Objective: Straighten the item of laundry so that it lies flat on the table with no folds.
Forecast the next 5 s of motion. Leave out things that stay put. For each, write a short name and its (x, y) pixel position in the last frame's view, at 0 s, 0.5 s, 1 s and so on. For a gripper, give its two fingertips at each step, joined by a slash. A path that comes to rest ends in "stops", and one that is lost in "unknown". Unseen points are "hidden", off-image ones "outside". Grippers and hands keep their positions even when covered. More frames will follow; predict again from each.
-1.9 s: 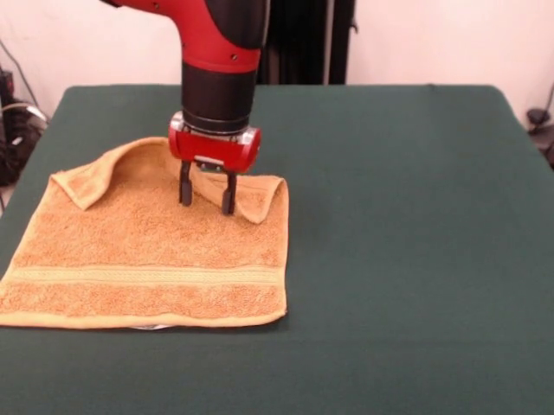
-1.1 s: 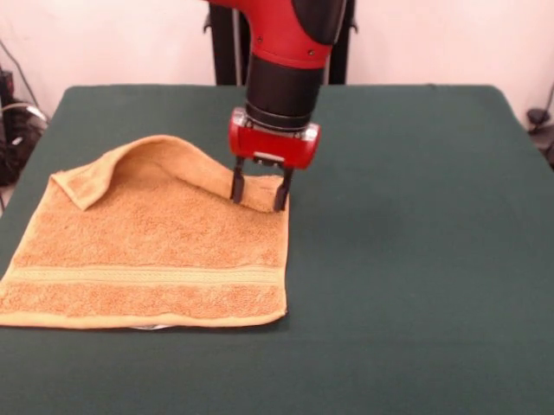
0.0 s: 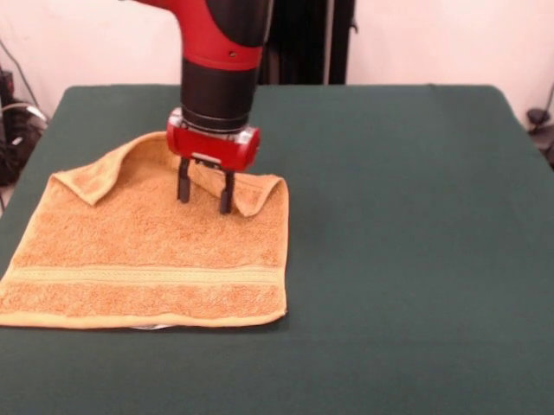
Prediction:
gripper: (219, 216)/(189, 208) (224, 206)/(195, 198) (237, 198)/(209, 190) (263, 196)/(235, 188) (276, 179)/(248, 172) (277, 163)/(251, 155) (264, 153)/(240, 146) (264, 155)/(239, 148) (264, 155)/(239, 148) (266, 156)/(240, 149) (262, 148)/(234, 141)

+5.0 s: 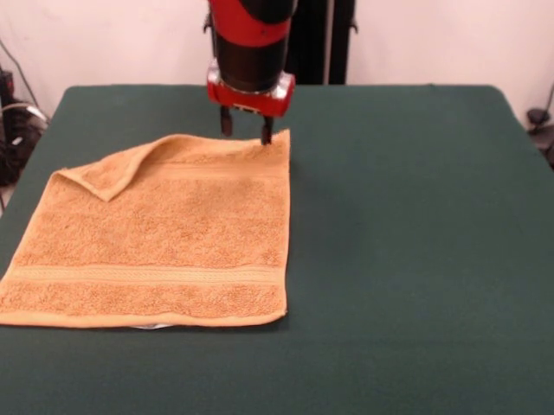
gripper: (263, 149)/(235, 142) (250, 136)/(219, 128) (244, 128)/(212, 120) (219, 163)/(187, 154) (178, 232)/(148, 222) (175, 235)/(145, 225) (175, 234)/(145, 225) (169, 232)/(140, 223) (134, 230)/(104, 221) (121, 215)/(91, 207) (142, 213)/(113, 206)

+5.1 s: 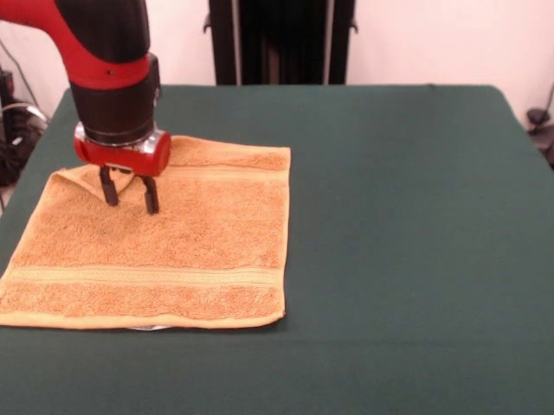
gripper: (149, 217)/(120, 211) (153, 221)/(124, 215) (153, 221)/(124, 215) (151, 215)/(122, 209) (140, 203)/(112, 197) (120, 205)/(92, 199) (120, 206)/(91, 200) (113, 205)/(94, 202) (100, 204)/(98, 204) (101, 204)/(98, 203) (112, 206)/(83, 201)

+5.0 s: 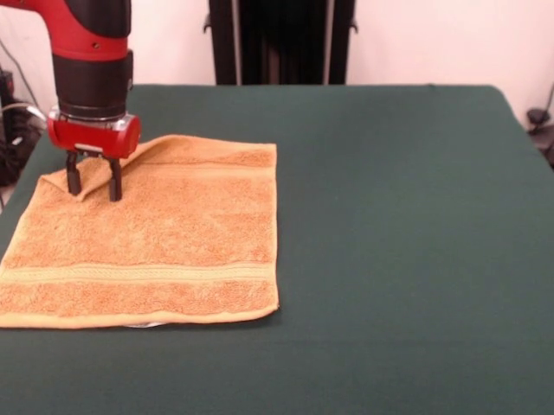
orange towel: (147, 234) (147, 234) (148, 234) (148, 234) (148, 236) (147, 239) (147, 239) (147, 239) (148, 239) (158, 247) (166, 252)
gripper: (112, 206)/(83, 201) (113, 206)/(84, 200) (146, 201)/(115, 196) (207, 190)/(175, 186) (223, 224)/(190, 220) (231, 276)/(198, 270) (230, 278)/(197, 271) (230, 278)/(198, 271) (231, 278)/(200, 268) (242, 287)/(213, 273) (248, 296)/(221, 280)

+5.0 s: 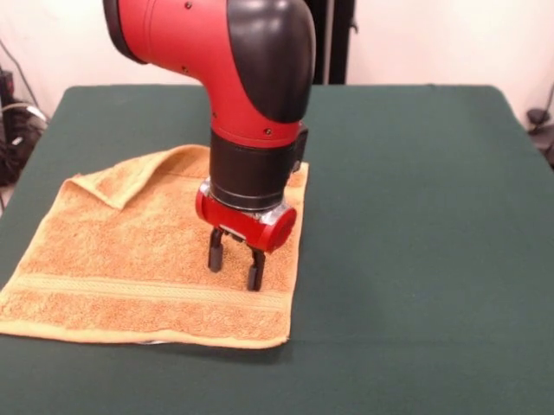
orange towel: (164, 252) (177, 257) (216, 264) (254, 274) (263, 276) (222, 268) (136, 246) (111, 243) (116, 261) (138, 282) (150, 288)
gripper: (248, 295)/(220, 279) (264, 300)/(237, 284) (328, 304)/(299, 287) (400, 304)/(371, 286) (395, 306)/(368, 287) (287, 316)/(266, 296) (127, 300)/(115, 279) (101, 303)/(89, 282) (139, 346)/(121, 323) (203, 375)/(182, 351) (239, 379)/(220, 353)

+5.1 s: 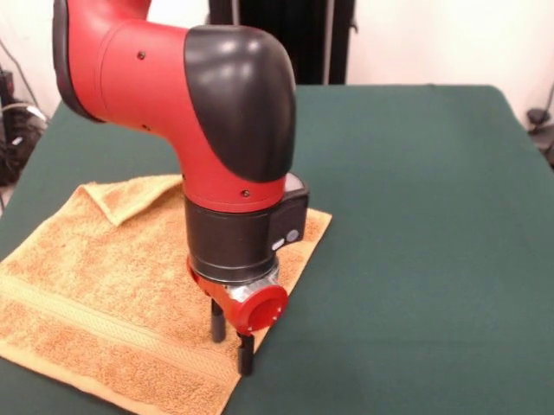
gripper: (239, 379)/(220, 353) (193, 354)/(177, 328) (46, 260)/(39, 234) outside outside outside (1, 214)/outside (36, 230)/(27, 209) (110, 247)/(96, 227) (128, 247)/(114, 228) (101, 224)/(91, 206)

